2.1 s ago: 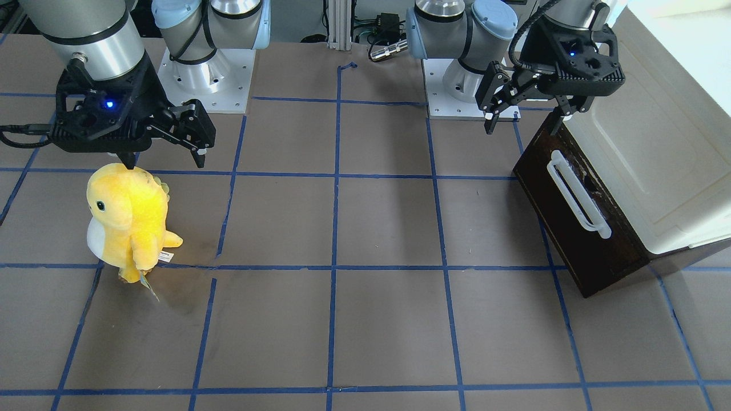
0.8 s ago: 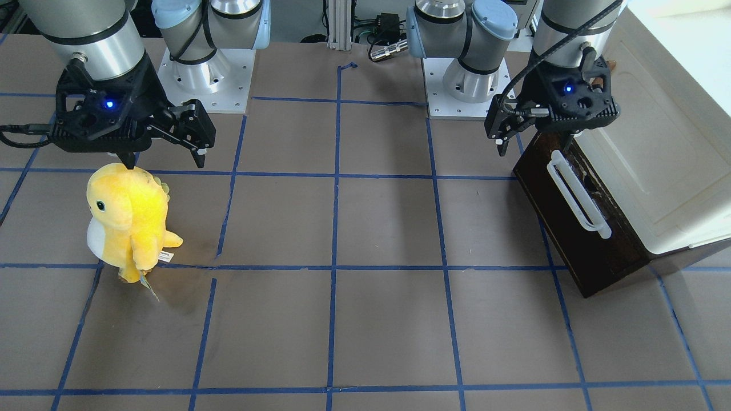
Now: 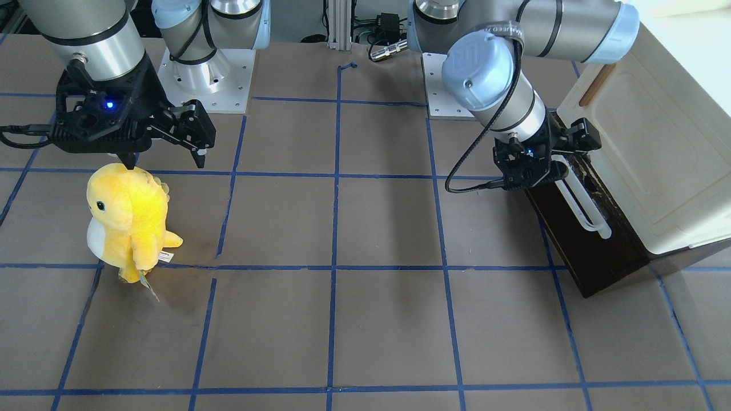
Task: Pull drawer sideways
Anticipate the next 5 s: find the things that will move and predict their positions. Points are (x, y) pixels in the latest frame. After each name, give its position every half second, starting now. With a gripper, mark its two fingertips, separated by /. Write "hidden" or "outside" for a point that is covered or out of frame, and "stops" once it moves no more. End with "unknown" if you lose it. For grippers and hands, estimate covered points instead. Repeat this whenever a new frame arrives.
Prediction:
robot's left gripper: (583, 159)/(532, 175) (581, 180)/(537, 195) (583, 187)/(544, 201) (586, 192)/(549, 205) (586, 197)/(550, 208) (585, 199)/(552, 208) (590, 200)/(558, 208) (590, 199)/(560, 207) stops

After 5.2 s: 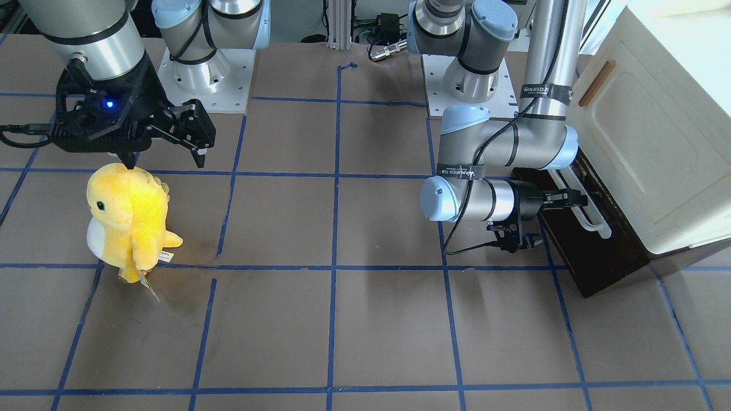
dark brown drawer with white handle: (614, 195) (614, 195) (614, 195) (613, 196) (612, 197) (607, 198) (600, 199) (587, 201) (577, 203) (572, 205) (568, 205)
robot's left gripper: (584, 202)/(566, 206) (583, 203)/(567, 206) (582, 203)/(569, 206) (580, 204)/(570, 206) (579, 205)/(569, 207) (573, 207)/(563, 210) (563, 211)/(553, 214) (551, 214)/(541, 216) (538, 215)/(528, 217) (531, 216)/(522, 218) (531, 214)/(517, 217)

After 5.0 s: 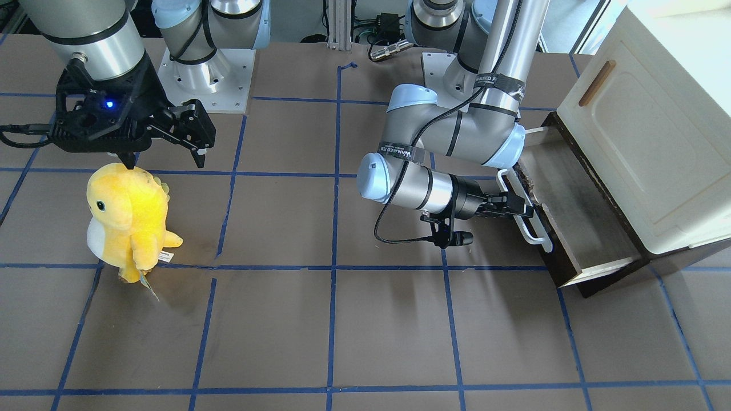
robot's left gripper: (530, 215)/(518, 217) (534, 210)/(504, 217) (504, 208)/(462, 216) (481, 179)/(432, 182) (493, 142)/(439, 144) (524, 135)/(469, 136) (552, 149)/(497, 151) (553, 149)/(497, 151) (545, 146)/(489, 147) stops

